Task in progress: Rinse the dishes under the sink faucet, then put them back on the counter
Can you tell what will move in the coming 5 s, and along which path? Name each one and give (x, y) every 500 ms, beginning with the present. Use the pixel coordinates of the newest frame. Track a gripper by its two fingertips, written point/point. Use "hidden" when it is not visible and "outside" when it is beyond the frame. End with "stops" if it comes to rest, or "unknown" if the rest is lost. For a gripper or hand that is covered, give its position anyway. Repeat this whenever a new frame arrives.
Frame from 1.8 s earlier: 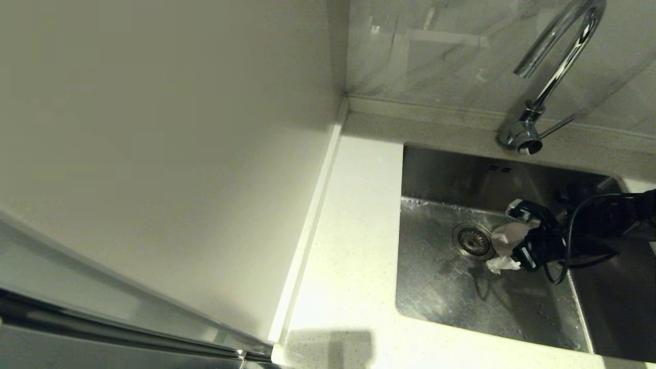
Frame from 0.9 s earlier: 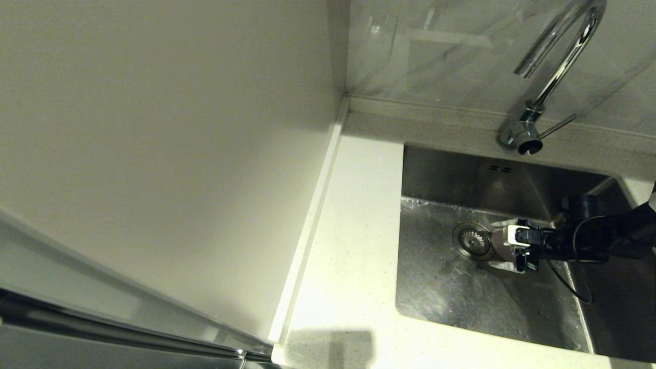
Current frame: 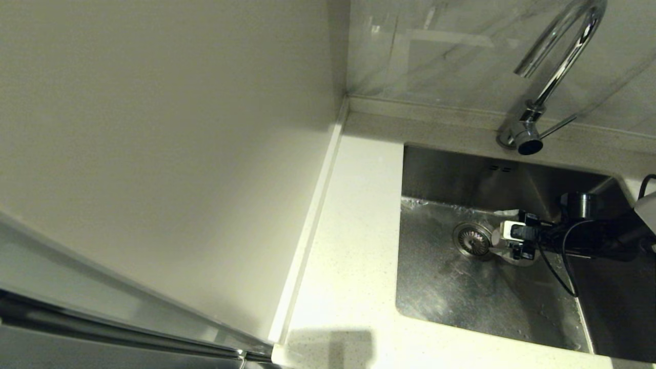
pink bowl: (516, 243) (525, 240) (540, 236) (543, 235) (547, 234) (550, 234) (548, 237) (522, 248) (503, 246) stops
robot's right gripper: (492, 253)/(495, 220) (509, 252)/(512, 219) (519, 235)/(525, 203) (531, 228)/(539, 196) (540, 225)/(548, 192) (549, 219)/(559, 185) (616, 190)/(636, 149) (655, 196)/outside (642, 206)/outside (615, 258)/(635, 220) (577, 279)/(591, 243)

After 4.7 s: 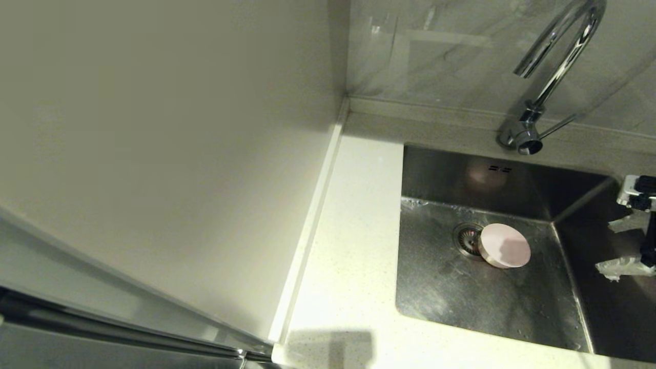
pink bowl: (504, 246) (504, 246) (504, 246) (504, 246) (504, 246) (504, 246) (508, 245) (522, 239) (562, 224) (639, 189) hidden
robot's right gripper: (599, 270)/(613, 232) (550, 283)/(577, 256) (497, 261)/(535, 246) (477, 261)/(512, 245) (467, 257)/(501, 241) (468, 254)/(501, 239) (480, 253)/(497, 245) (496, 249)/(497, 248) (523, 232)/(524, 232) (628, 211)/(630, 211) outside

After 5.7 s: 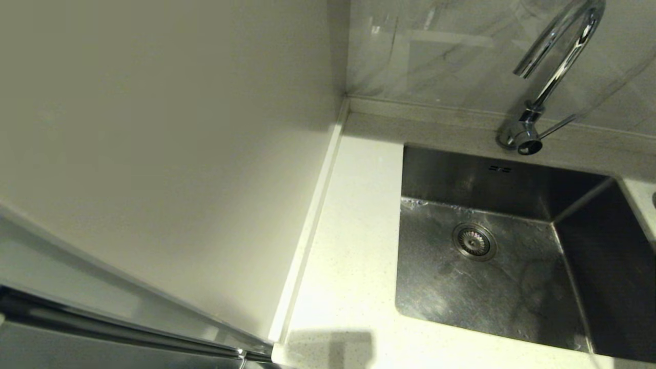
robot's right gripper: outside outside outside outside outside outside outside outside (655, 222)/outside outside outside

